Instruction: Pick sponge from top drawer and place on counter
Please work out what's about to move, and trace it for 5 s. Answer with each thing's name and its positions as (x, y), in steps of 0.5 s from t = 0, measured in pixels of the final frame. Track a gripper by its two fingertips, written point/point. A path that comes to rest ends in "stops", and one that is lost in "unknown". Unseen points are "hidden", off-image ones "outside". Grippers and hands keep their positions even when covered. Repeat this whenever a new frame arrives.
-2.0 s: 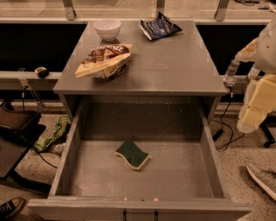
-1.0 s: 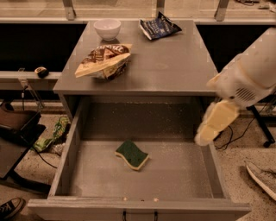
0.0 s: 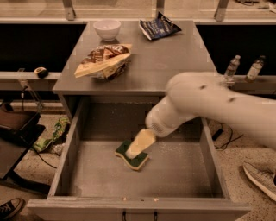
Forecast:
green and yellow sponge: (132, 155) (132, 155) (132, 155) (132, 151) (131, 152) (130, 151) (130, 151) (138, 144) (164, 115) (185, 83) (183, 50)
robot gripper: (130, 155)/(154, 120) (117, 161)/(143, 129) (107, 171)/(134, 141) (109, 169)/(136, 144) (123, 166)/(136, 145) (123, 160)/(135, 145) (123, 160)/(135, 145) (127, 149)/(142, 136) (151, 118)/(168, 105) (170, 85)/(189, 71) (168, 52)/(186, 40)

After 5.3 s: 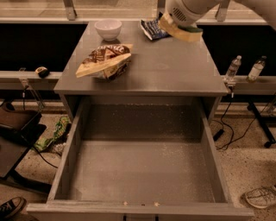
green and yellow sponge: (181, 28) (160, 50) (138, 73) (137, 75) (143, 73) (152, 68) stops
robot gripper: (167, 31)/(185, 19) (149, 54)/(164, 42) (131, 77)/(144, 65) (129, 80)/(142, 68) (136, 77)/(149, 65) (146, 73)/(158, 61) (147, 72)/(159, 60) (147, 72)/(159, 60) (145, 75)/(162, 58) (141, 76)/(165, 54) (138, 77)/(166, 48)

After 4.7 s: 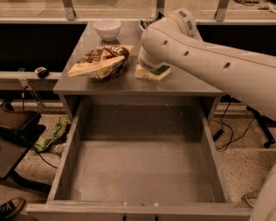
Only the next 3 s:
robot gripper: (139, 77)/(166, 53) (138, 69)/(166, 42) (137, 47)/(166, 23) outside outside outside outside

